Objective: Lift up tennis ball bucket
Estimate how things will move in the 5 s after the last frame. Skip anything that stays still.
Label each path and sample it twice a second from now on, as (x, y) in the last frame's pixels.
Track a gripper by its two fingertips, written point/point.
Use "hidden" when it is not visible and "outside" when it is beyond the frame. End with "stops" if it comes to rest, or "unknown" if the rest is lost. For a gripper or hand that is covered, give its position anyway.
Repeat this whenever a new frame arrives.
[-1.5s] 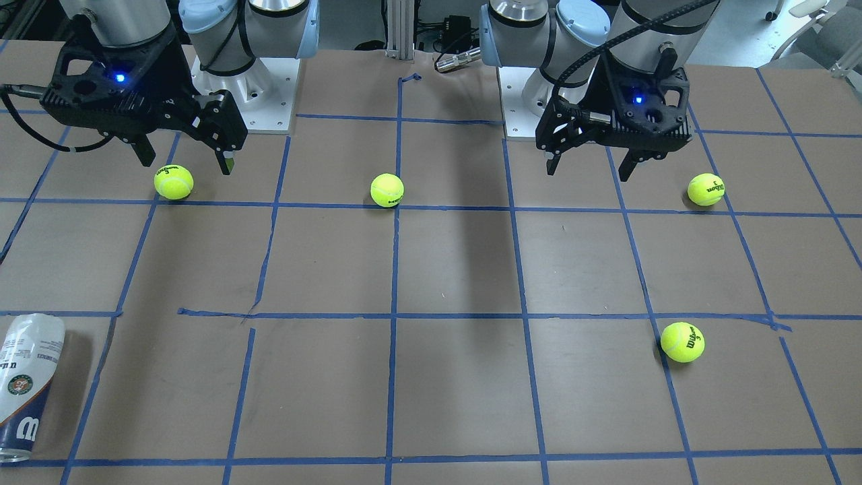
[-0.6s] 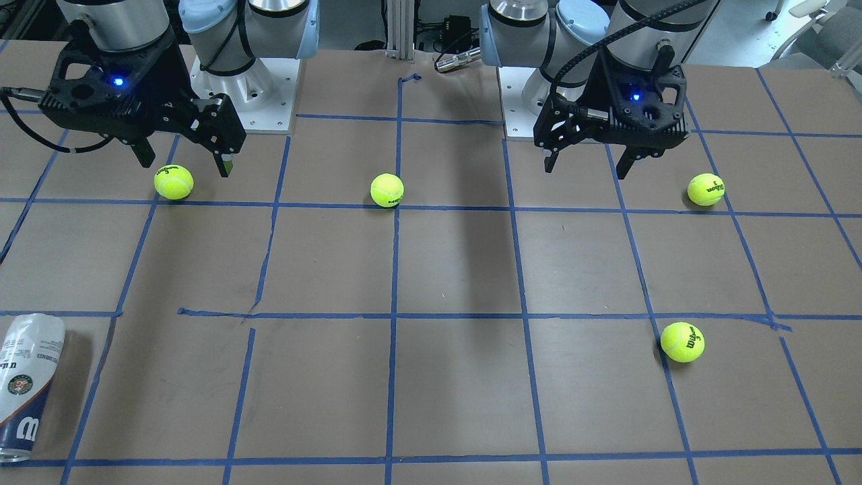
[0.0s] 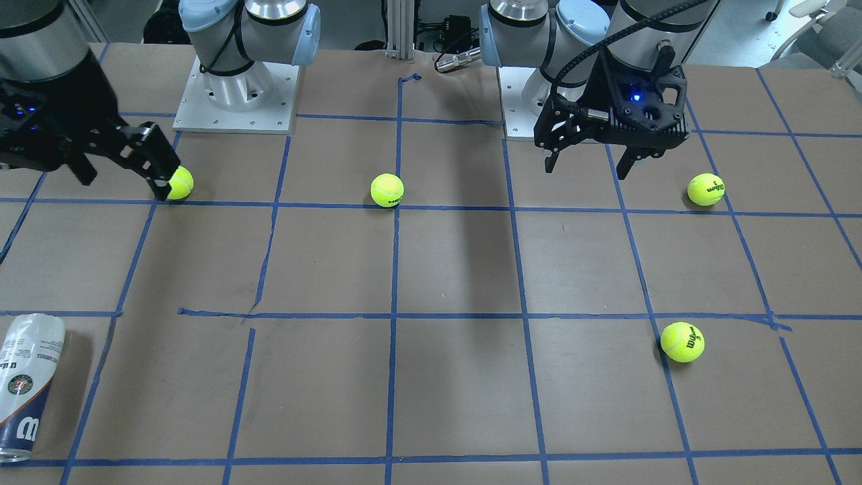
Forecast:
white and blue tennis ball can: (26, 387) (26, 387) (26, 387) (26, 387) (26, 387) (26, 387) (27, 387) (28, 387) (25, 385) (25, 383) (71, 383)
robot's right gripper: (163, 197)/(95, 183) (91, 225)/(22, 208) (31, 294)/outside (26, 381)/outside (41, 410)/outside (35, 424)/outside (30, 443)/outside (47, 454)/outside (44, 449)/outside (31, 448)/outside (82, 448)/(18, 466)

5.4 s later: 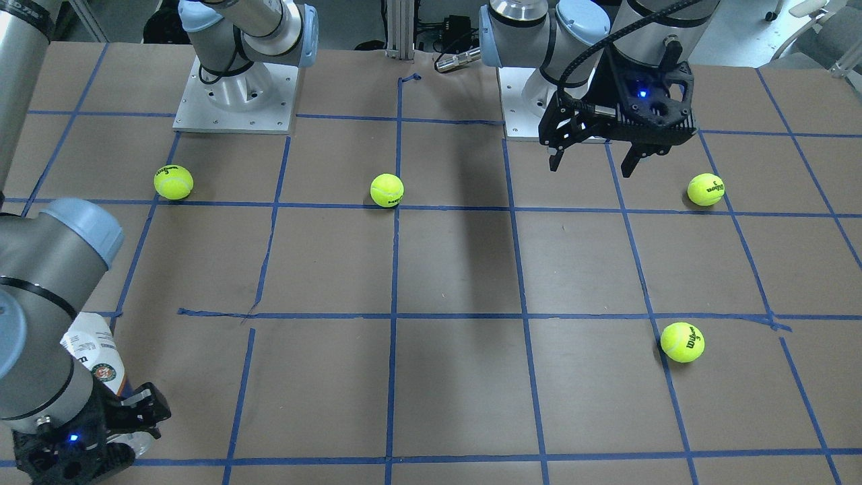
white and blue tennis ball can: (108, 383) (153, 397) (194, 402) (234, 401) (287, 397) (330, 390) (356, 384) (362, 384) (369, 384) stops
robot's left gripper: (620, 174)/(554, 169) (620, 174)/(555, 169) (621, 173)/(555, 169) (621, 173)/(556, 168) (621, 172)/(555, 167) (618, 178)/(554, 173) (632, 188)/(568, 184) (634, 201)/(571, 197) (612, 254)/(554, 250) (538, 300)/(492, 292) (496, 337)/(463, 328)
robot's right gripper: (155, 434)/(96, 464) (239, 417)/(194, 461) (295, 399)/(271, 449) (324, 384)/(310, 433) (365, 375)/(358, 421) (411, 363)/(406, 407) (427, 356)/(425, 400) (438, 345)/(435, 398) (404, 346)/(391, 405) (314, 312)/(277, 373) (256, 204)/(199, 255)

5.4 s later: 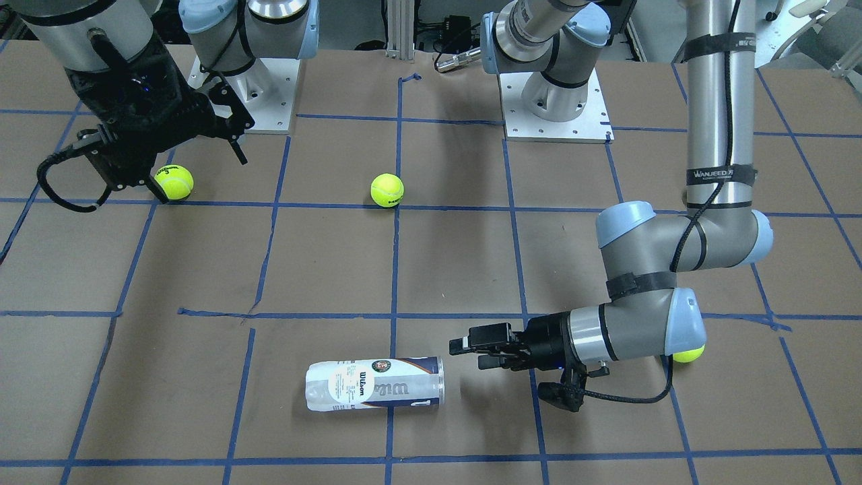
white and blue tennis ball can: (374, 384) (374, 386) (374, 388) (373, 391) (411, 379) (449, 368) (480, 358) (477, 358) (485, 358) (493, 358) (498, 358)
robot's left gripper: (476, 360)/(450, 347) (450, 372)/(431, 359) (422, 370)/(407, 359) (406, 371)/(404, 370) (390, 386)/(389, 386) (438, 351)/(436, 351) (467, 339)/(465, 339) (459, 338)/(456, 338) (465, 337)/(446, 335) (481, 324)/(423, 317) (513, 243)/(439, 234)
robot's right gripper: (240, 161)/(170, 197) (245, 140)/(171, 161) (235, 132)/(160, 137) (234, 130)/(161, 129) (235, 131)/(163, 129) (234, 128)/(162, 126) stops

